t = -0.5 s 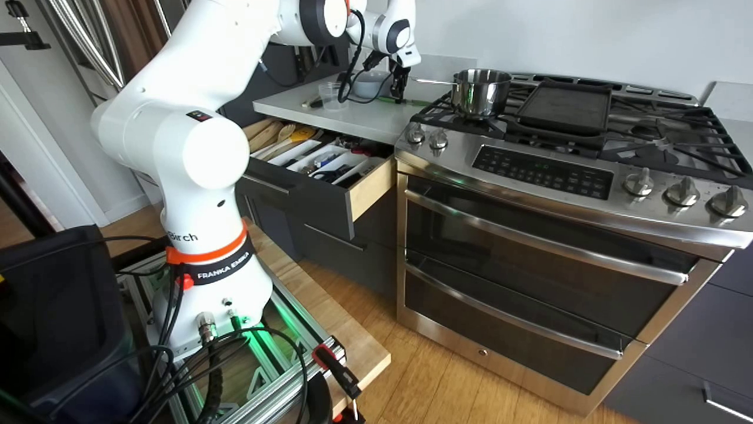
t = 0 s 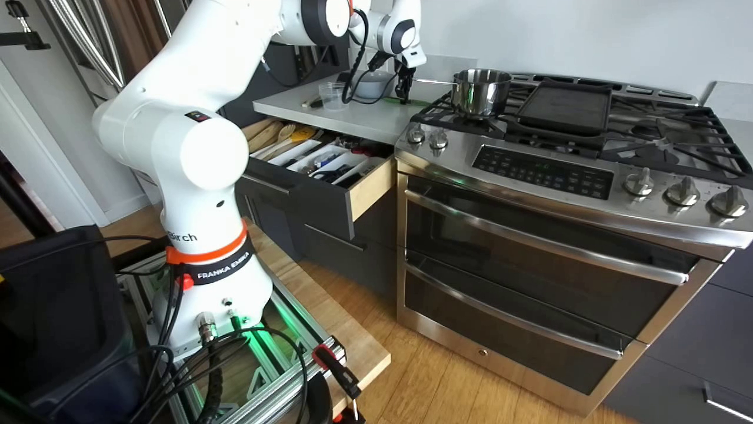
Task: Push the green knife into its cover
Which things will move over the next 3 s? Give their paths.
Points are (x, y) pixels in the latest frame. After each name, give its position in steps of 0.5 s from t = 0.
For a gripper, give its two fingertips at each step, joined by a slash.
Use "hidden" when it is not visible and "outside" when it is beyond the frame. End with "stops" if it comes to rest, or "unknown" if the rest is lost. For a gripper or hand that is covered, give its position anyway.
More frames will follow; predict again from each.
green knife: (406, 101) (401, 104) (397, 107) (388, 110) (379, 113) stops
gripper: (404, 104)/(405, 101) (405, 105)/(406, 102) (395, 109)/(395, 107) (375, 104)/(374, 102) (376, 116)/(374, 116) (378, 111)/(370, 110) (384, 74)/(372, 72)

